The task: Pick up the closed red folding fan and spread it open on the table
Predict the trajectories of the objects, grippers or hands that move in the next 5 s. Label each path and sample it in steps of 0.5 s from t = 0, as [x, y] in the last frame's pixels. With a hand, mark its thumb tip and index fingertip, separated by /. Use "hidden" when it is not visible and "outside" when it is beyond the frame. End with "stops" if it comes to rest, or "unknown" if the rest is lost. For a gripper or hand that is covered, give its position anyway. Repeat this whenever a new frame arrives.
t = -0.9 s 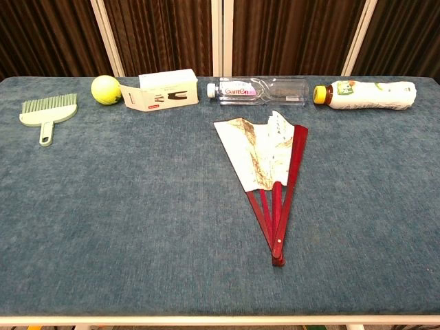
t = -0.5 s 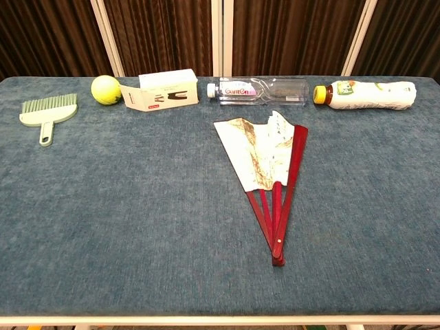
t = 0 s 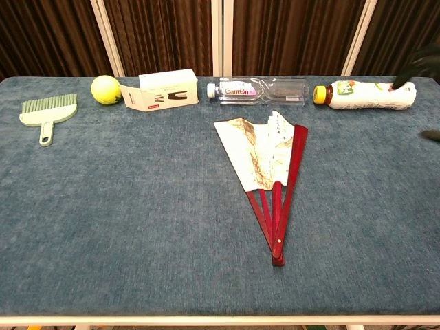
red folding paper fan: [265, 167] [265, 167] [263, 166] [252, 162] [241, 136] [217, 74] [163, 40] [135, 36] [131, 32] [131, 30] [167, 42]
left robot hand: outside outside outside outside outside [54, 98]/[51, 65] [132, 100]/[116, 78] [157, 83]/[134, 66] [166, 76]/[137, 54] [165, 65]/[134, 47] [142, 76]/[118, 62]
right robot hand: [421, 134]/[393, 88] [314, 179]/[292, 143] [293, 183]/[279, 156] [276, 183]/[261, 166] [260, 135]/[250, 126] [237, 65]/[232, 54] [190, 27]/[192, 10] [162, 27]/[169, 7] [153, 22]/[162, 3] [151, 20]/[162, 2] [180, 13]/[191, 0]

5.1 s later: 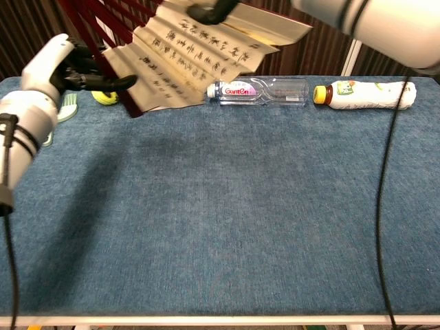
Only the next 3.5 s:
red folding paper fan: [176, 45] [210, 49] [206, 84] [223, 117] [239, 149] [246, 156] [247, 161] [247, 161]
left robot hand: [136, 80]/[114, 67] [83, 76]/[56, 68] [91, 108]/[71, 94] [110, 134]/[94, 118] [128, 165]/[140, 110] [122, 163]/[147, 89] [93, 143]/[118, 70] outside
right robot hand: [188, 11]/[198, 0] [258, 31]/[256, 12] [313, 72]/[306, 59] [329, 124]/[323, 114] [341, 172]/[323, 149] [361, 184]/[302, 115] [389, 165]/[334, 90] outside

